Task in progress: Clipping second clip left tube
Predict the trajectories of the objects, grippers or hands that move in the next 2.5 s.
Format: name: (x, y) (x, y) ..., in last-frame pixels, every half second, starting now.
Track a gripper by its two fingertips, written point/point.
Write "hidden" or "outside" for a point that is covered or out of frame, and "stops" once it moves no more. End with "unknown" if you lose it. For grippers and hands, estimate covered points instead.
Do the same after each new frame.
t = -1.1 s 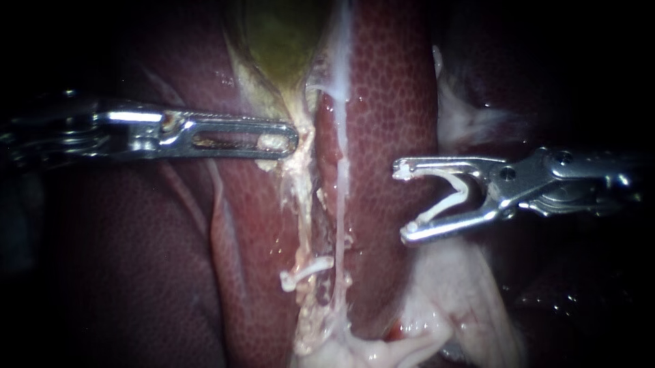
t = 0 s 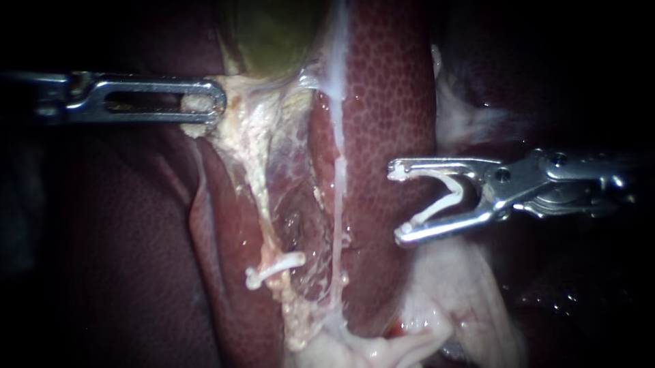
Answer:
white surgical clip: (432, 197) (376, 215) (318, 226) (294, 241) (274, 263) (264, 268)
right gripper: (389, 168)/(396, 239) (336, 186)/(341, 256) (283, 201)/(282, 266) (262, 214)/(263, 278) (240, 237)/(246, 298) (226, 246)/(236, 304)

